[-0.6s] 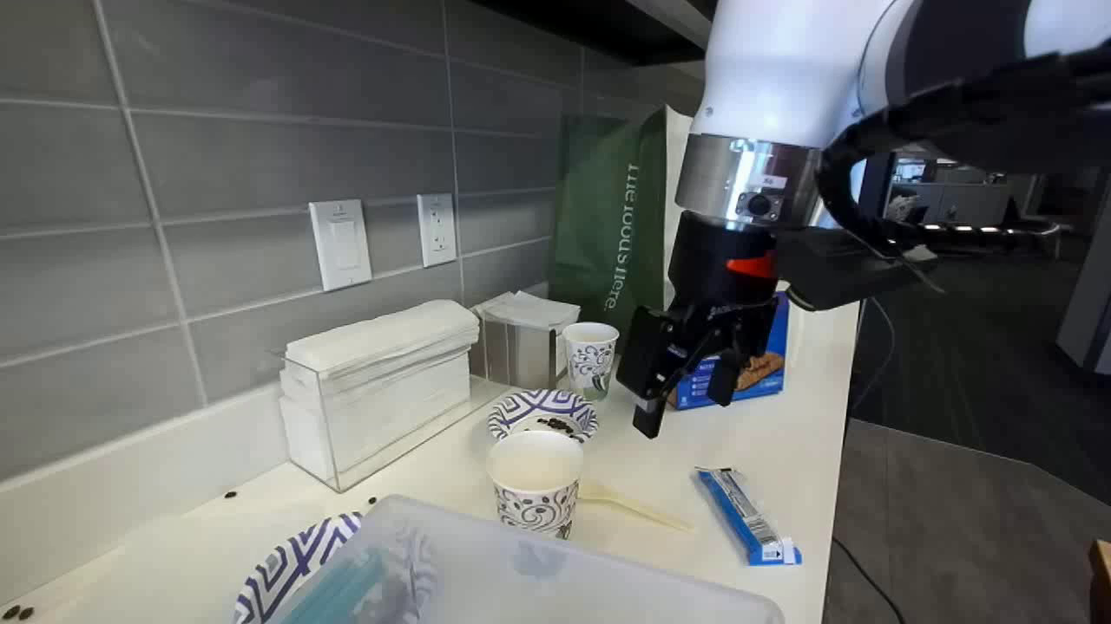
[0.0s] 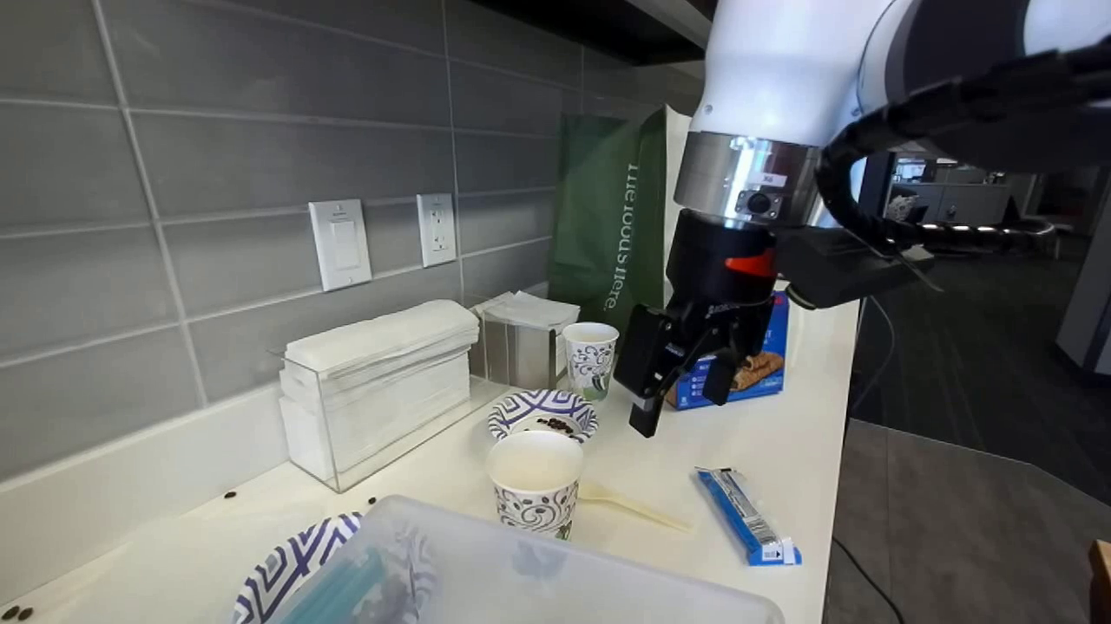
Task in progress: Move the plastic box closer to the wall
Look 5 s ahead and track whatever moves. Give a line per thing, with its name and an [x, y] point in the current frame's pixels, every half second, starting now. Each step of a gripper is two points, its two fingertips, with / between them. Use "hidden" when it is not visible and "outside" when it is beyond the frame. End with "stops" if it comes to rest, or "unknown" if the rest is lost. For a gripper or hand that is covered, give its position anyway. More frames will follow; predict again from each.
clear plastic box: [503, 586] [503, 586] [503, 586] [503, 586] [502, 586] [483, 583] [399, 585] [291, 593] [194, 591] [111, 596] [35, 607]
gripper: [711, 400]/[646, 429] [623, 441]/[564, 480] [552, 500]/[488, 557] [535, 540]/[489, 601] [528, 576]/[518, 592] [515, 577]/[511, 584] [451, 585]/[446, 592] [380, 620]/outside [293, 620]/outside outside outside

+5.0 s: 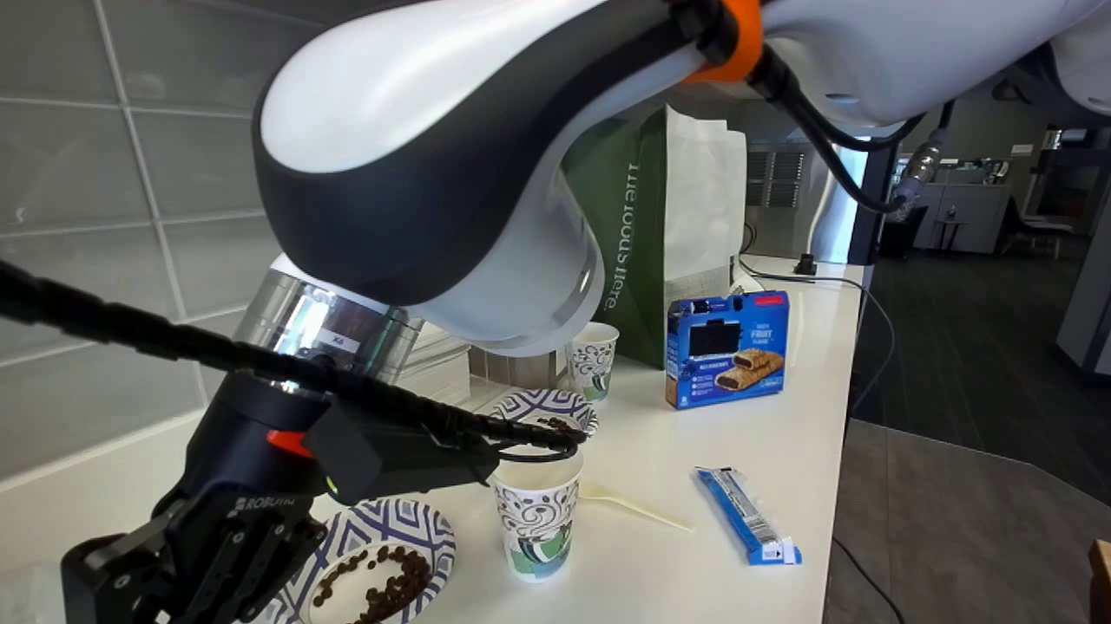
clear plastic box: [35, 607] hidden hidden [87, 598] [92, 548] [89, 504] [91, 505] [105, 513] [118, 520] [131, 526] [143, 532]
gripper: outside outside outside outside [141, 522]/[127, 522] [209, 453]/[198, 451] [222, 473]/[212, 472] [240, 483]/[230, 481] [259, 480]/[249, 478] [272, 491]/[263, 488] [291, 492]/[258, 482]

